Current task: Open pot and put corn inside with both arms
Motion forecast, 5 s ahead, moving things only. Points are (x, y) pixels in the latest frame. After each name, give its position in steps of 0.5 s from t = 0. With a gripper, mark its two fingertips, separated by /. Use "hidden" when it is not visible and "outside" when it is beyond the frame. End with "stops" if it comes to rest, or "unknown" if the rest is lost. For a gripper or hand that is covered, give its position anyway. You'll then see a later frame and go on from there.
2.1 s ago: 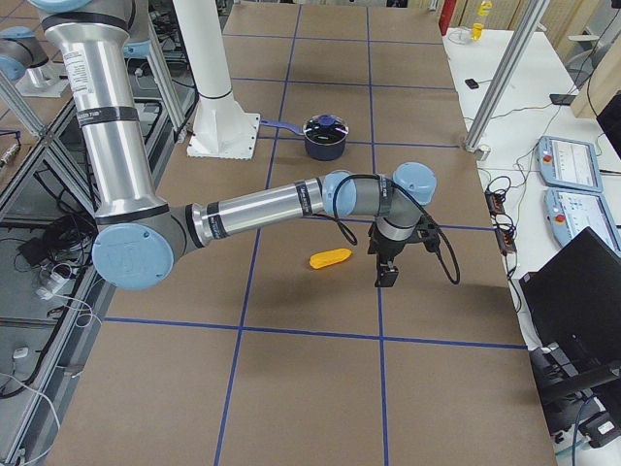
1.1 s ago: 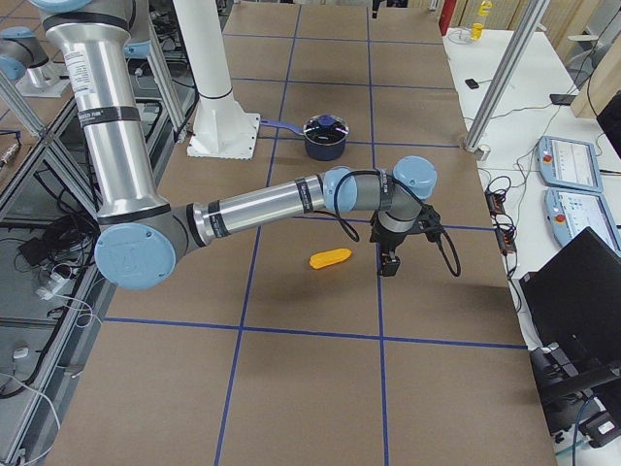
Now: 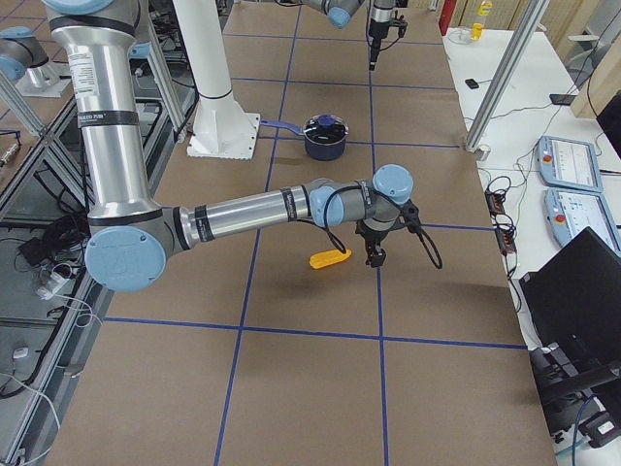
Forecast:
yellow corn cob: (330, 258) (330, 258) (330, 258) (330, 258) (331, 258) (336, 254) (342, 250) (346, 245) (351, 241) stops
robot's left gripper: (373, 60)/(371, 70) (367, 75)/(363, 84) (358, 88)/(350, 98) (348, 92)/(339, 103) (344, 94)/(335, 105) (344, 95)/(335, 105) (343, 95)/(334, 105) (333, 105)/(322, 116) (331, 112)/(319, 123) (330, 115)/(318, 127) (330, 119)/(319, 130)
robot's right gripper: (359, 234)/(369, 262) (345, 231)/(353, 255) (333, 239)/(340, 263) (321, 242)/(330, 265) (314, 250)/(322, 272) (313, 255)/(318, 267) (321, 252)/(325, 262) (336, 239)/(341, 249) stops

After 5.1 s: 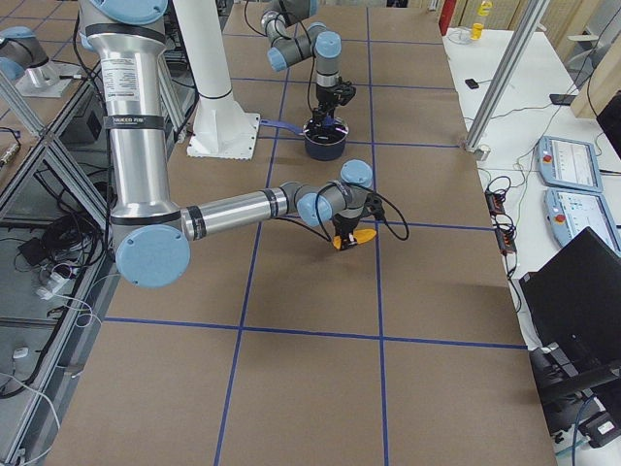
yellow corn cob: (354, 238) (355, 236) (355, 205) (355, 171) (355, 137) (344, 131) (332, 128) (327, 137) (326, 144) stops
glass lid with blue knob: (326, 127) (325, 127) (338, 114) (353, 98) (367, 83) (374, 73) (380, 63) (372, 59) (361, 59) (353, 61) (349, 66)
robot's left gripper: (330, 120)/(319, 130) (328, 121)/(320, 129) (330, 118)/(322, 126) (347, 104)/(339, 111) (368, 79)/(360, 86) (381, 60)/(373, 66) (385, 53)/(377, 59) (377, 52)/(369, 58) (363, 48)/(355, 53) (356, 52)/(348, 57) (351, 60)/(344, 65)
robot's right gripper: (338, 238)/(342, 248) (338, 237)/(343, 247) (342, 228)/(347, 238) (349, 181)/(353, 191) (341, 138)/(344, 147) (327, 116)/(329, 124) (317, 116)/(320, 124) (316, 109)/(322, 126) (328, 112)/(334, 130) (344, 125)/(351, 144) (344, 134)/(353, 152)

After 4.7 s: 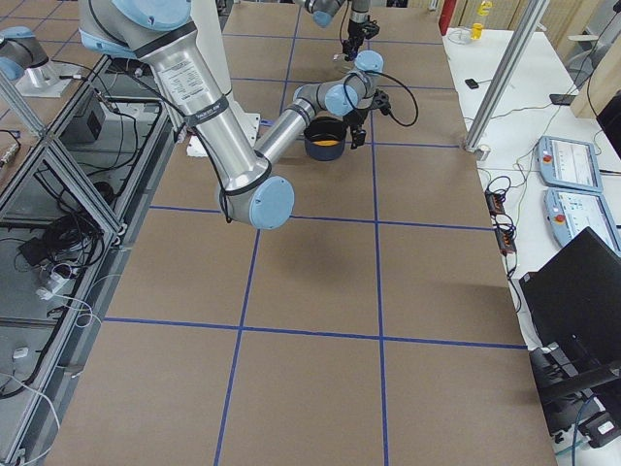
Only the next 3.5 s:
robot's left gripper: (353, 56)/(346, 61) (351, 61)/(343, 66) (352, 58)/(342, 64) (368, 29)/(359, 37) (366, 7)/(360, 14) outside/(355, 2) stops
robot's right gripper: (345, 129)/(353, 148) (344, 135)/(353, 154) (345, 137)/(354, 156) (364, 153)/(373, 172) (403, 180)/(410, 202) (415, 222)/(424, 247) (380, 260)/(382, 289) (369, 269)/(368, 299)

